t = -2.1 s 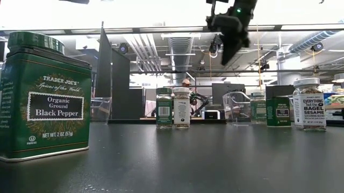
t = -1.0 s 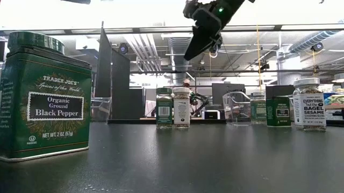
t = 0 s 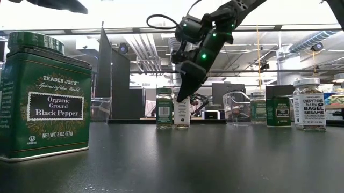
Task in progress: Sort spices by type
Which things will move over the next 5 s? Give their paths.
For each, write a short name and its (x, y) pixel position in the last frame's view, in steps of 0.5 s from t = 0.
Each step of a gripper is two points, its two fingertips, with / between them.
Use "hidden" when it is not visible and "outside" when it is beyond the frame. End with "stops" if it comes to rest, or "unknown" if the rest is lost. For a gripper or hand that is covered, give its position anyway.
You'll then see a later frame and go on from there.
white-lidded seasoning jar: (182, 108) (188, 96) (184, 66) (161, 31) (142, 31) (138, 28) (135, 17) (131, 6) (130, 3) (132, 4) (136, 4)
left gripper: (88, 12)/(85, 11) (88, 13)/(85, 12) (92, 15)/(89, 13) (104, 17)/(102, 19) (121, 29)/(120, 31) (135, 44)/(132, 43) (134, 32)/(130, 33) (135, 15)/(130, 19) (137, 2)/(132, 7) (136, 3)/(132, 8) (138, 4)/(134, 10)
right gripper: (178, 102)/(183, 101) (185, 91)/(190, 90) (183, 59)/(188, 60) (162, 23)/(168, 26) (144, 25)/(151, 28) (141, 21)/(148, 24) (152, 10)/(156, 17) (159, 2)/(161, 9) (152, 1)/(156, 3) (147, 0)/(151, 1) (144, 0)/(148, 2)

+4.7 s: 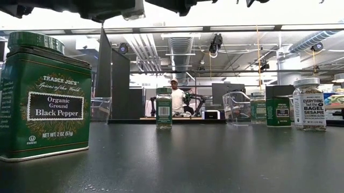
white-lidded seasoning jar: (133, 4) (137, 4) (142, 4) (149, 7) (155, 13) (160, 21) (164, 30) (165, 34) (160, 33) hidden hidden
left gripper: (135, 4)/(131, 10) (140, 4)/(136, 10) (146, 4)/(141, 11) (145, 16)/(140, 19) (146, 23)/(142, 25) (153, 21)/(148, 24) (160, 19)/(155, 23) (162, 17)/(157, 21) (158, 16)/(151, 18) (139, 33)/(132, 34) (110, 62)/(103, 62)
right gripper: (145, 0)/(149, 2) (143, 0)/(148, 2) (141, 0)/(147, 3) (141, 5)/(149, 9) (143, 12)/(152, 18) (149, 23)/(156, 26) (154, 33)/(161, 35) (157, 39)/(165, 40) (158, 36)/(169, 39) (161, 40)/(173, 44) (167, 49)/(178, 52)

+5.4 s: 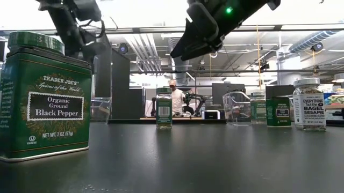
left gripper: (86, 86)/(80, 85) (88, 94)/(81, 93) (87, 101)/(80, 100) (87, 102)/(80, 101) (87, 104)/(81, 103) (88, 104)/(81, 103) (88, 100)/(81, 99) (89, 96)/(81, 95) (89, 95)/(81, 94) (89, 97)/(81, 96) (93, 88)/(86, 87)
right gripper: (171, 56)/(182, 59) (169, 49)/(181, 55) (169, 49)/(181, 55) (170, 50)/(181, 55) (170, 50)/(181, 55) (170, 50)/(181, 55) (170, 49)/(181, 56) (169, 49)/(182, 56) (169, 49)/(182, 56) (169, 49)/(182, 56) (174, 56)/(186, 61)

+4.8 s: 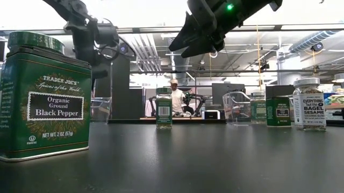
left gripper: (89, 98)/(81, 96) (103, 69)/(99, 67) (111, 44)/(109, 43) (112, 36)/(110, 36) (112, 36)/(110, 36) (112, 36)/(110, 36) (112, 36)/(110, 36) (112, 36)/(110, 36) (112, 37)/(109, 36) (111, 38)/(109, 38) (115, 36)/(112, 36)
right gripper: (169, 49)/(182, 56) (180, 62)/(192, 67) (204, 55)/(218, 62) (235, 46)/(251, 52) (263, 43)/(281, 47) (275, 52)/(294, 54) (283, 63)/(302, 66) (289, 73)/(309, 75) (282, 74)/(301, 76) (256, 54)/(266, 62) (246, 29)/(243, 47)

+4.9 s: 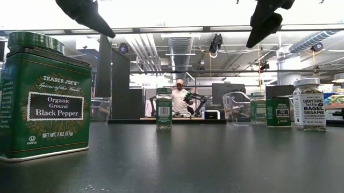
left gripper: (114, 37)/(112, 36) (118, 32)/(115, 33) (121, 24)/(118, 26) (102, 3)/(99, 5) (117, 3)/(114, 4) (132, 3)/(130, 3) (151, 22)/(148, 23) (161, 61)/(157, 62) (167, 84)/(163, 82) (169, 89)/(165, 88) (170, 94)/(167, 94)
right gripper: (252, 26)/(248, 47) (222, 42)/(224, 45) (278, 25)/(293, 48) (245, 57)/(249, 60) (234, 38)/(237, 40) (224, 18)/(226, 20) (222, 1)/(224, 1) (231, 4)/(233, 7) (231, 5)/(233, 8) stops

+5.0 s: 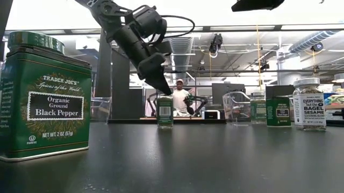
green-lidded spice jar: (165, 107) (181, 56) (194, 28) (197, 17) (203, 10) (213, 6) (223, 3) (222, 3) (222, 3) (217, 8) (192, 31)
left gripper: (170, 94)/(167, 94) (180, 39)/(175, 41) (189, 6)/(183, 13) outside outside outside outside outside outside outside (182, 15)/(177, 23)
right gripper: (232, 8)/(233, 11) (230, 5)/(232, 19) (203, 6)/(212, 19) (196, 10)/(206, 20) (193, 11)/(203, 20) outside outside outside outside outside (210, 1)/(210, 24)

